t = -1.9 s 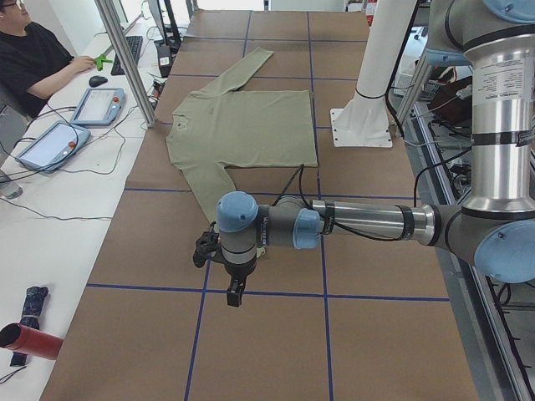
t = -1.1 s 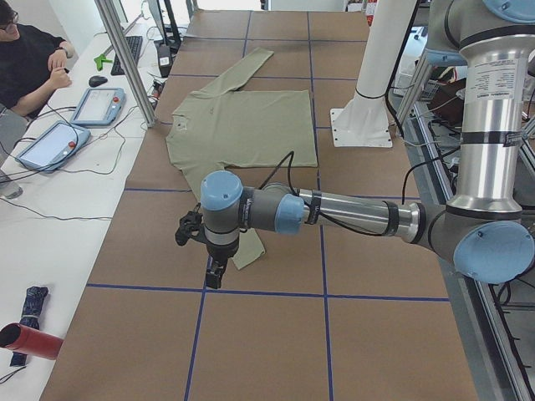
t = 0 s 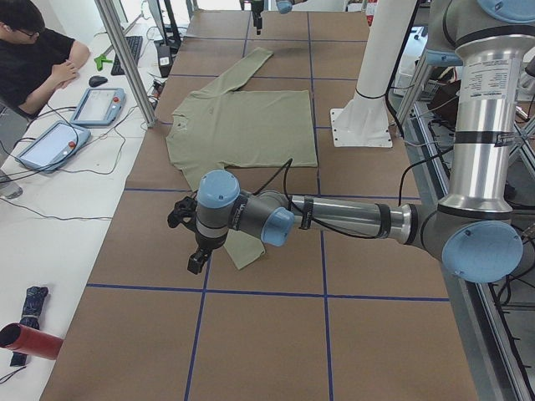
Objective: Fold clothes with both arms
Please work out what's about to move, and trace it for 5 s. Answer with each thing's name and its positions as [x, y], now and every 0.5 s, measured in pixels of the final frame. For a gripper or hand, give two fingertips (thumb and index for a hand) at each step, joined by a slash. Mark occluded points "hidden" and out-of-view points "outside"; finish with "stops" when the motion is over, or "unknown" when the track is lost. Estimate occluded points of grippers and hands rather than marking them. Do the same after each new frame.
robot's right gripper: [259, 35]/[256, 27] [260, 45]/[257, 38] [256, 51]/[254, 44] [259, 52]/[256, 45] [265, 50]/[262, 44] [266, 53]/[264, 47] [266, 54]/[265, 47] [266, 54]/[265, 50] [265, 52]/[265, 51] [264, 49]/[264, 49] [252, 44]/[251, 44]

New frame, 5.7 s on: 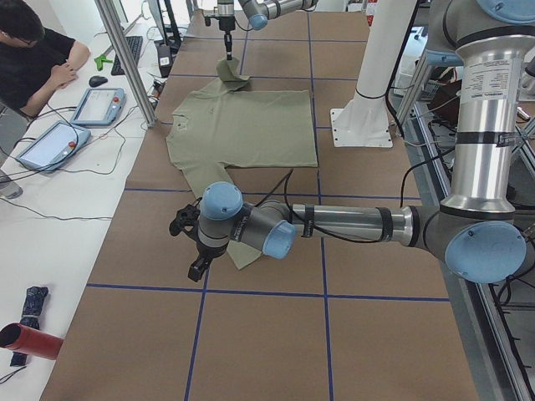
human hand on the left: [69, 63]/[77, 72] [69, 64]/[76, 72] [69, 64]/[76, 72] [69, 64]/[77, 72] [69, 63]/[77, 72] [69, 63]/[77, 72] [69, 63]/[77, 72] [69, 64]/[77, 72] [67, 63]/[75, 70] [57, 59]/[66, 63] [47, 55]/[57, 55]
human hand on the right: [67, 63]/[64, 68] [67, 63]/[64, 68] [67, 63]/[64, 68] [67, 63]/[64, 68] [67, 63]/[64, 68] [67, 63]/[64, 68] [67, 63]/[64, 68] [67, 63]/[64, 68] [65, 62]/[62, 67] [58, 60]/[54, 66] [51, 58]/[47, 64]
robot's left gripper: [198, 276]/[216, 252] [199, 277]/[216, 252] [199, 277]/[217, 253] [199, 277]/[216, 253] [199, 278]/[217, 253] [198, 279]/[215, 255] [196, 278]/[213, 253] [195, 275]/[210, 249] [200, 268]/[210, 241] [215, 257]/[220, 233] [229, 255]/[227, 230]
robot's right gripper: [230, 60]/[230, 60] [211, 74]/[211, 74] [209, 86]/[209, 86] [224, 106]/[224, 105] [226, 122]/[226, 122] [224, 133]/[224, 132] [226, 141]/[223, 133] [225, 138]/[223, 128] [225, 115]/[226, 105] [228, 87]/[230, 78] [235, 62]/[235, 52]

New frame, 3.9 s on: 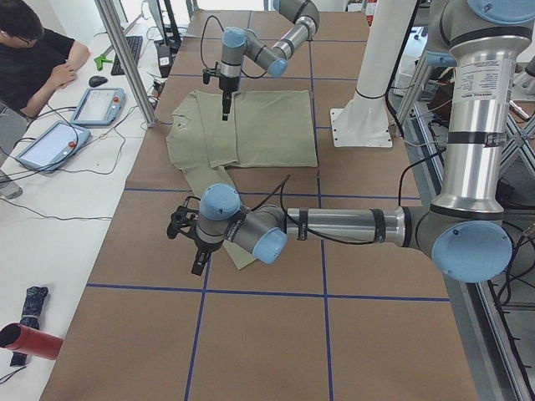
human hand on the left: [69, 64]/[77, 72] [59, 60]/[68, 64] [49, 56]/[59, 57] [36, 52]/[46, 50] [19, 48]/[30, 44] outside outside outside outside outside outside
human hand on the right: [67, 63]/[64, 68] [60, 61]/[56, 66] [53, 59]/[49, 64] [42, 53]/[38, 60] [26, 43]/[24, 52] outside outside outside outside outside outside
robot's left gripper: [198, 269]/[209, 243] [212, 260]/[219, 235] [225, 254]/[225, 229] [239, 256]/[236, 233] [247, 266]/[243, 244] [248, 270]/[244, 247] [250, 270]/[246, 248] [252, 269]/[248, 248] stops
robot's right gripper: [225, 121]/[225, 112] [228, 94]/[229, 84] [233, 66]/[233, 56] [242, 54]/[241, 45] stops

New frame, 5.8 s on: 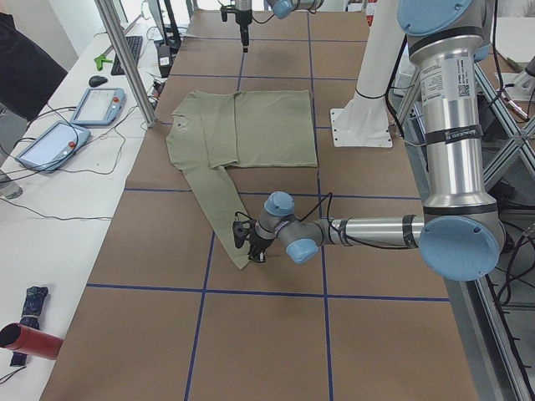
olive green long-sleeve shirt: [233, 146] [234, 145] [235, 143] [236, 140] [237, 135] [239, 130] stops
robot's left gripper: [251, 258]/[250, 256] [251, 247]/[251, 246] [247, 214]/[247, 214] [229, 163]/[229, 163] [219, 122]/[219, 121] [212, 79]/[212, 79] [226, 72]/[225, 71] [229, 84]/[229, 83] [238, 86]/[238, 85] [239, 91]/[234, 76] [240, 100]/[235, 83]
robot's right gripper: [246, 53]/[244, 44] [246, 52]/[244, 43] [251, 47]/[249, 38] [257, 43]/[256, 34] [261, 39]/[260, 29] stops

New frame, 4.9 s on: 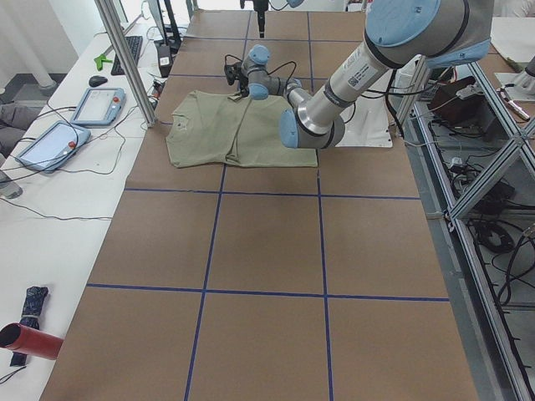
human hand on the left: outside outside outside [8, 134]/[6, 139] [17, 129]/[18, 133] [32, 121]/[35, 124] [34, 99]/[39, 104] [41, 85]/[46, 90] [55, 86]/[60, 90] [53, 82]/[58, 86] [42, 76]/[48, 79]
human hand on the right: outside outside outside [18, 106]/[26, 109] [27, 96]/[33, 100] [40, 82]/[44, 86] [56, 74]/[60, 78] [68, 70]/[72, 75] [73, 73]/[77, 79] [76, 73]/[80, 80] [79, 73]/[83, 79]
robot's left gripper: [240, 95]/[235, 78] [245, 113]/[241, 96] [257, 129]/[256, 111] [266, 147]/[267, 129] [271, 152]/[272, 134] [273, 151]/[274, 133] stops
robot's right gripper: [262, 38]/[262, 30] [267, 51]/[268, 42] [280, 69]/[280, 61] [293, 83]/[293, 74] [303, 90]/[302, 80] [308, 93]/[306, 83] [308, 95]/[307, 85] [309, 96]/[307, 86] [309, 96]/[308, 89] [309, 94]/[309, 92] [309, 91]/[309, 91]

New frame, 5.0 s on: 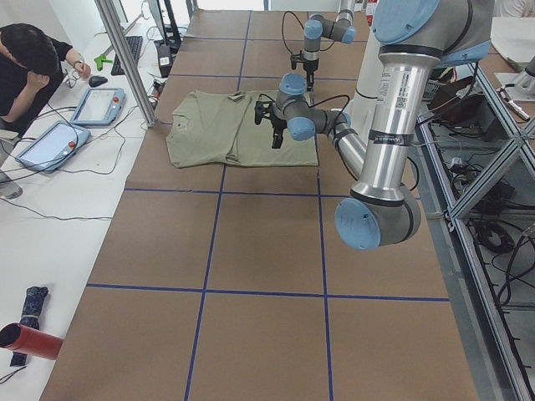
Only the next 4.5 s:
olive green long-sleeve shirt: [242, 129] [242, 129] [242, 129] [242, 129] [242, 129] [242, 128] [242, 128] [247, 127] [256, 126] [265, 124]
human hand on the left: [42, 76]/[48, 79] [40, 76]/[47, 80] [39, 77]/[45, 81] [33, 73]/[39, 78] [31, 72]/[37, 77] [35, 74]/[41, 78] [39, 75]/[46, 80] stops
robot's left gripper: [274, 148]/[275, 130] [303, 157]/[300, 140] [322, 161]/[317, 146] [316, 167]/[311, 152] [314, 170]/[308, 156] [313, 168]/[309, 157] [312, 165]/[310, 160] [310, 158]/[310, 157] [312, 145]/[311, 144] [336, 129]/[336, 128]
robot's right gripper: [309, 91]/[309, 91] [309, 89]/[309, 89] [308, 89]/[308, 88] [308, 88]/[308, 88] [307, 88]/[307, 88] [307, 88]/[307, 87] [306, 88]/[306, 87] [305, 86]/[305, 85] [308, 78]/[308, 78] [322, 71]/[322, 71]

